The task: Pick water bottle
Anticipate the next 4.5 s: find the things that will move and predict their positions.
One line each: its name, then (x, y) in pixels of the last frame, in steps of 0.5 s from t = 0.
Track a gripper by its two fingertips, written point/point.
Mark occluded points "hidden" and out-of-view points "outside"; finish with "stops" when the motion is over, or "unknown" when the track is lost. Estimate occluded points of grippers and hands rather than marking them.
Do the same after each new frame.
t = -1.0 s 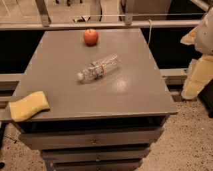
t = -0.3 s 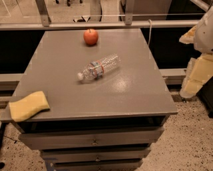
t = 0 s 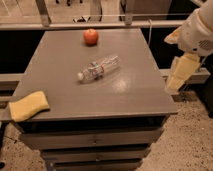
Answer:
clear plastic water bottle: (100, 68) (100, 68) (100, 68) (100, 68) (100, 68) (100, 68) (99, 68) (98, 66) (97, 59) (96, 55)
robot gripper: (169, 91)/(165, 40) (144, 83)/(140, 39) (126, 76)/(121, 35) (115, 76)/(108, 37) (109, 79)/(101, 42) (106, 81)/(97, 48) (102, 78)/(96, 55) (99, 72)/(95, 58) (97, 65)/(94, 51) (96, 62)/(93, 47)

